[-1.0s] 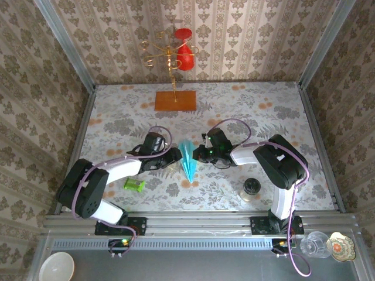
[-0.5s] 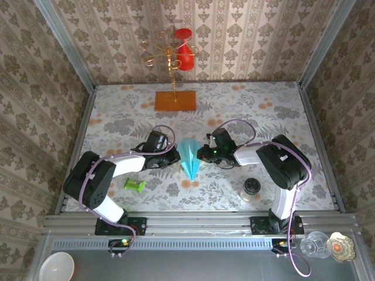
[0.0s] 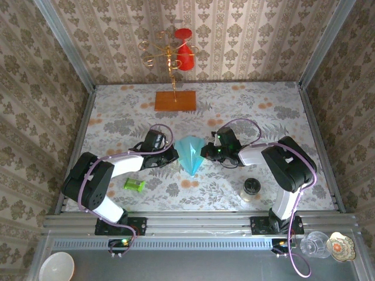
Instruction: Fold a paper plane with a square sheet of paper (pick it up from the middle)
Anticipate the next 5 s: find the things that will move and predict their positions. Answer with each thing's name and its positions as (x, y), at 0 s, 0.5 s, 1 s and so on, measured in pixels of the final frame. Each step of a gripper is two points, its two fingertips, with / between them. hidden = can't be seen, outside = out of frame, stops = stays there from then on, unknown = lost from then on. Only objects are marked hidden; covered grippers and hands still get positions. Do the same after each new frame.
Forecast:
robot's left gripper: (178, 156)/(178, 156) (177, 158)/(177, 158) (179, 157)/(179, 157) (174, 156)/(179, 153) (178, 164)/(185, 161) (188, 163)/(193, 161) (191, 166)/(199, 166) (188, 167)/(196, 167) (181, 164)/(191, 163) (187, 165)/(197, 165) (189, 166)/(198, 166)

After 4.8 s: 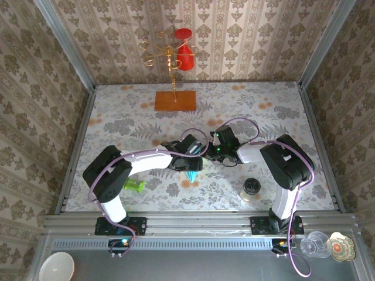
blue folded paper plane: (193, 157) (194, 157) (195, 156) (194, 146) (192, 134) (191, 129) stops
robot's left gripper: (188, 166)/(199, 166) (189, 166)/(194, 166) (190, 164)/(193, 165) (184, 145)/(185, 145) (188, 138)/(189, 138) (185, 137)/(189, 137) (185, 136)/(192, 136) (186, 135)/(194, 135) (175, 121)/(188, 119) (111, 142)/(132, 133) (93, 153)/(114, 144)
robot's right gripper: (201, 153)/(201, 153) (199, 152)/(203, 154) (205, 143)/(213, 146) (215, 142)/(226, 146) (220, 146)/(232, 150) (224, 147)/(235, 151) (224, 147)/(235, 151) (224, 147)/(235, 151) (234, 133)/(248, 137) (264, 131)/(287, 138) (265, 138)/(287, 144)

